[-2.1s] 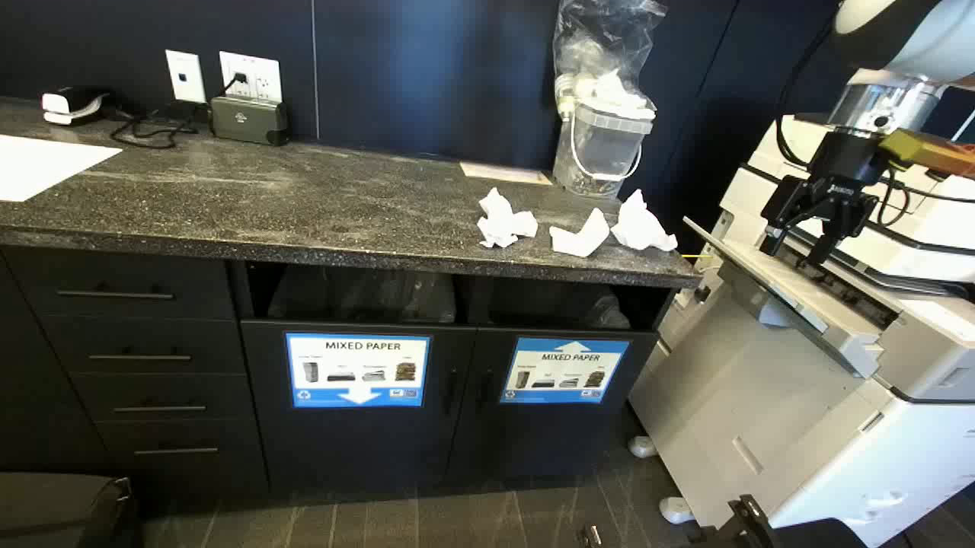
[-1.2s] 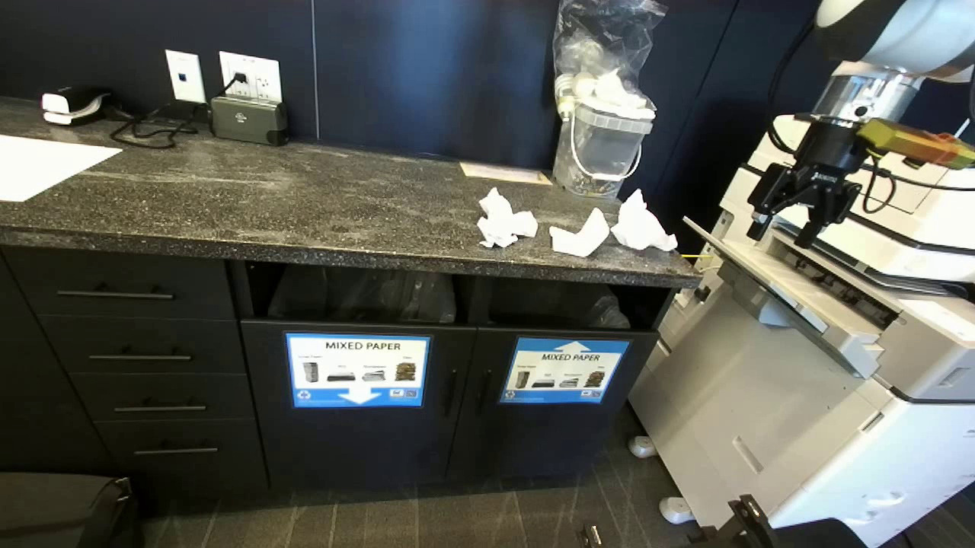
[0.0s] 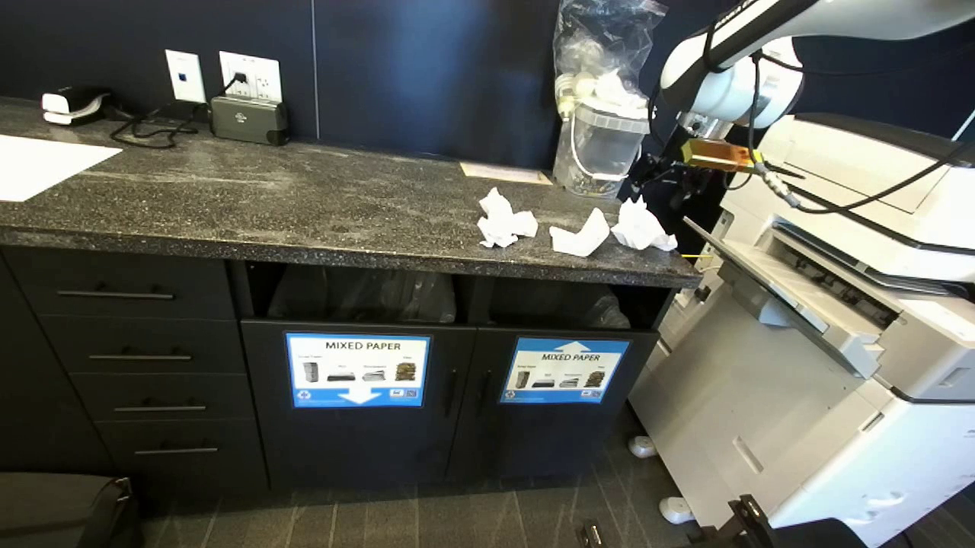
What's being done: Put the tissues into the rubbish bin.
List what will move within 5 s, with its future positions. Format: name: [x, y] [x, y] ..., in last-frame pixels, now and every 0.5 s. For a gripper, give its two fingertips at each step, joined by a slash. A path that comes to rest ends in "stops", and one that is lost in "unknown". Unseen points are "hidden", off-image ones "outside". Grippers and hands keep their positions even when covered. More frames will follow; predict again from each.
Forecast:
crumpled white tissue: [641, 225] [641, 226] [642, 228] [645, 228] [645, 227] [644, 225] [642, 223] [642, 227] [643, 235] [644, 243] [662, 292]
gripper: [672, 205]/[635, 202] [661, 214]/[626, 211] [653, 218]/[619, 215] [649, 221]/[616, 218] [645, 223]/[616, 220] [632, 223]/[622, 222] [629, 224]/[625, 224] [637, 236]/[633, 236] [636, 244]/[632, 244] [632, 250]/[628, 250] [645, 271]/[641, 271]

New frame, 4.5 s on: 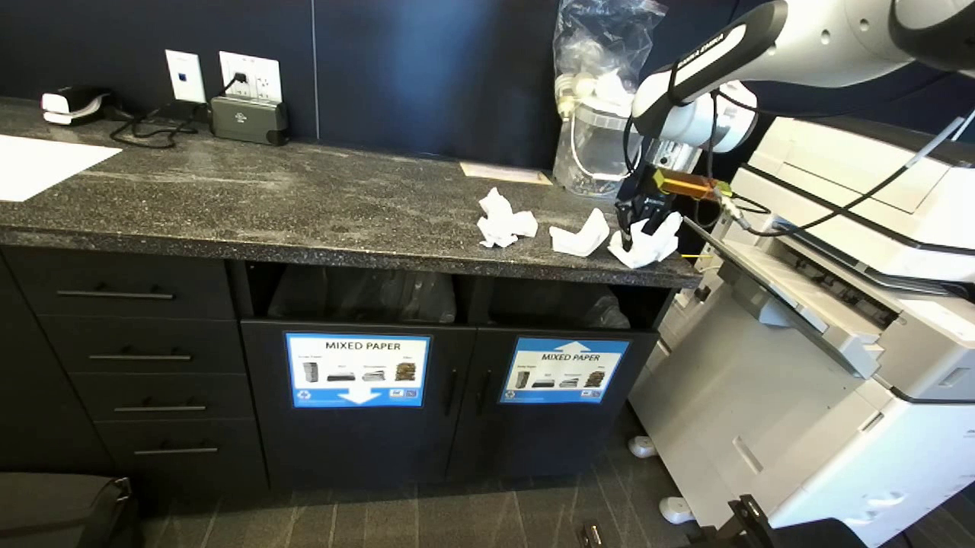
crumpled white tissue: [644, 244] [663, 295] [682, 347] [667, 381] [637, 372] [621, 357] [609, 344] [605, 332] [602, 311] stops
gripper: [632, 251]/[628, 250] [647, 274]/[643, 274] [670, 340]/[665, 340] [653, 390]/[648, 391] [622, 366]/[617, 366] [609, 359]/[604, 360] [602, 348]/[598, 349] [597, 335]/[593, 336] [594, 300]/[591, 301] [590, 303]/[586, 304] [595, 297]/[591, 298]

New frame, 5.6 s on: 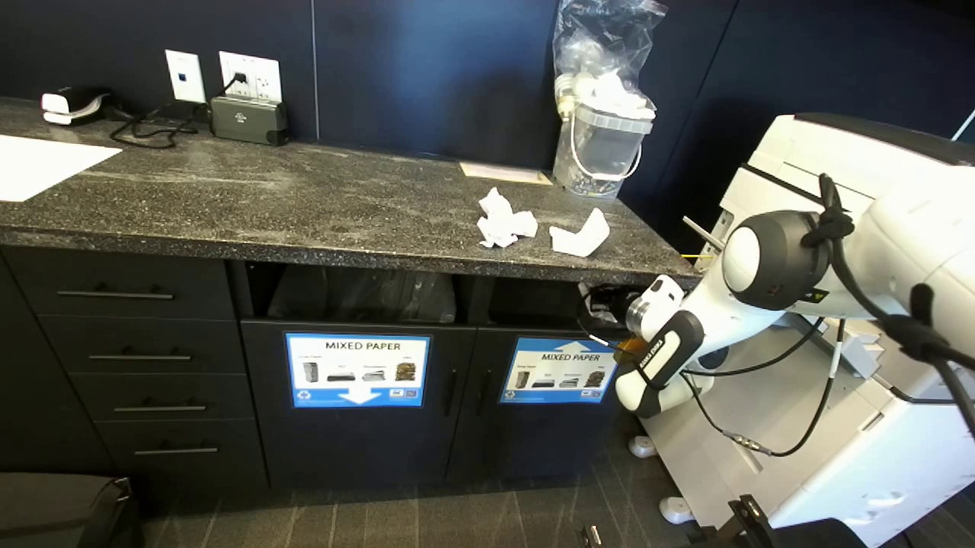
gripper: [593, 290]/[590, 291] [596, 289]/[583, 292] [606, 292]/[577, 298] [607, 308]/[578, 313] [615, 307]/[583, 315] [639, 306]/[606, 318] [679, 331]/[644, 345] [740, 349]/[700, 365] [797, 355]/[752, 371] [814, 323]/[766, 340] [778, 298]/[734, 313]

